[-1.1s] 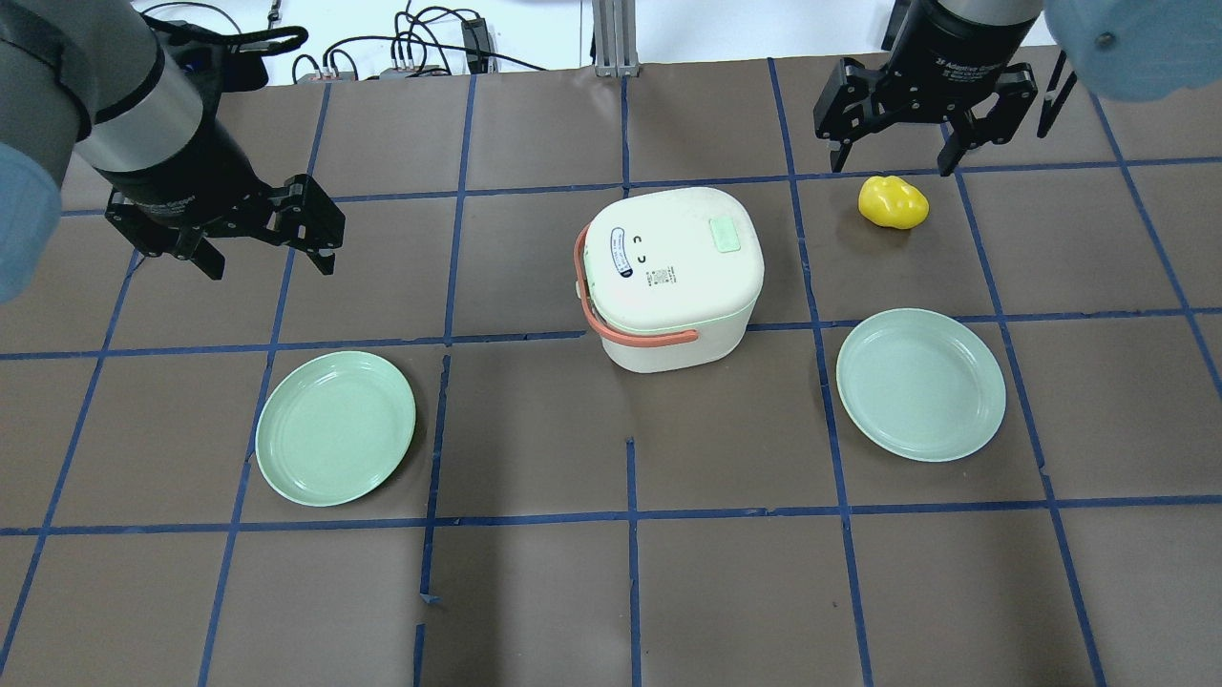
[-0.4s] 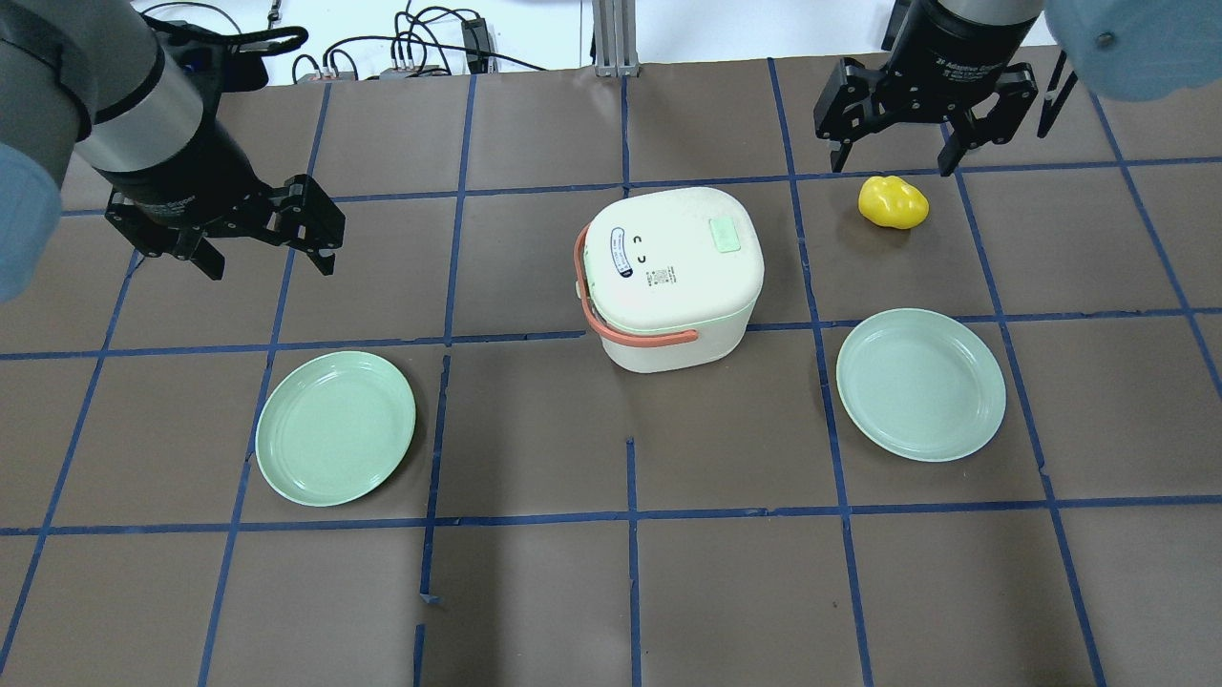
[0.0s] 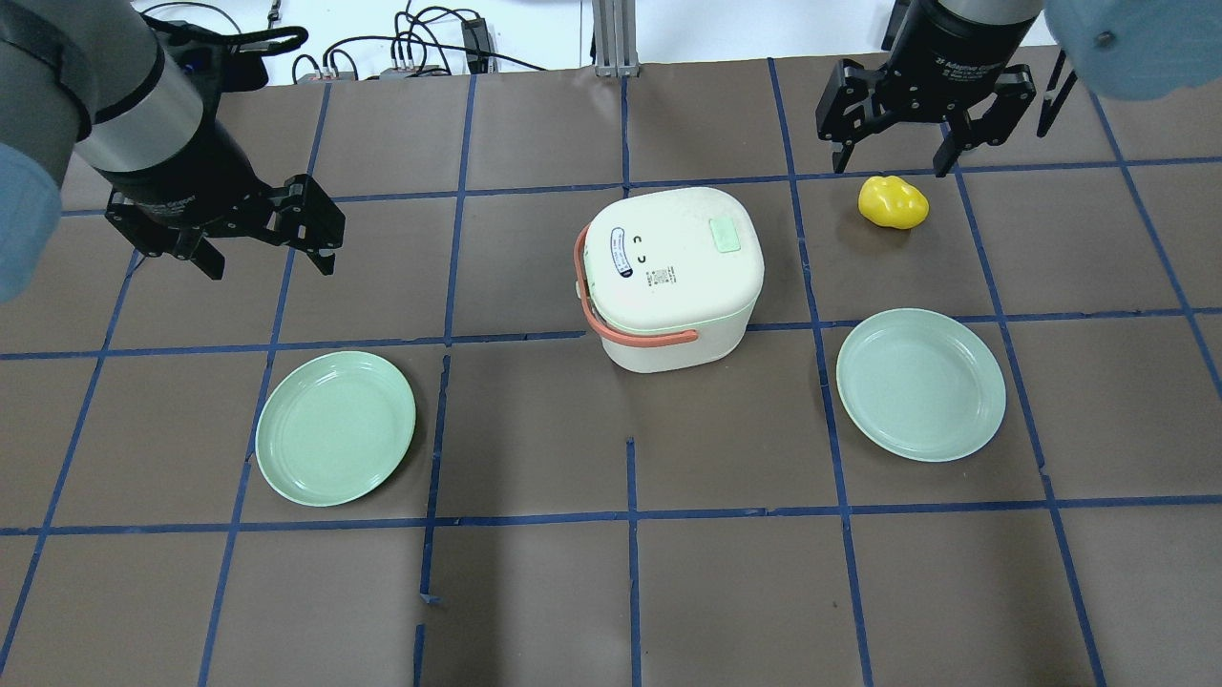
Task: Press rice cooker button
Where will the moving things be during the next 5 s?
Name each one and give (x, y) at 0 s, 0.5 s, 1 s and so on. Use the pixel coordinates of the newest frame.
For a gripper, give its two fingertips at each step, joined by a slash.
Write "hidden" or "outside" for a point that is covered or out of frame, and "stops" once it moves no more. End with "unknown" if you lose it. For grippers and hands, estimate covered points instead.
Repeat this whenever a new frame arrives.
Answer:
robot's right gripper: (841, 165)/(937, 168) (865, 171)/(892, 173) (824, 199)/(824, 199) (779, 225)/(779, 225) (749, 227)/(750, 227) (736, 231)/(736, 231) (731, 244)/(732, 244) stops

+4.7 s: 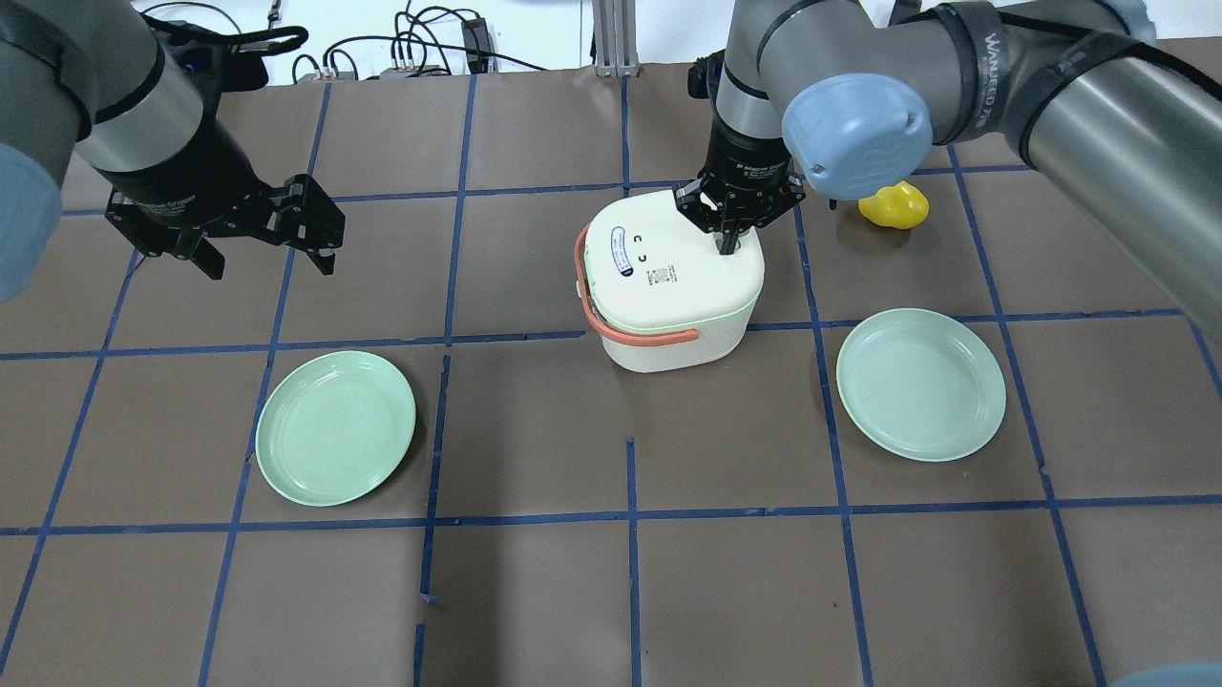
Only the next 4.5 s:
robot's right gripper: (727, 247)/(727, 247) (726, 246)/(727, 246) (730, 242)/(731, 242) (730, 244)/(761, 241) (752, 180)/(845, 174) (833, 131)/(937, 133) (842, 162)/(942, 165) (844, 179)/(943, 182) (848, 209)/(949, 212) (848, 207)/(949, 210)

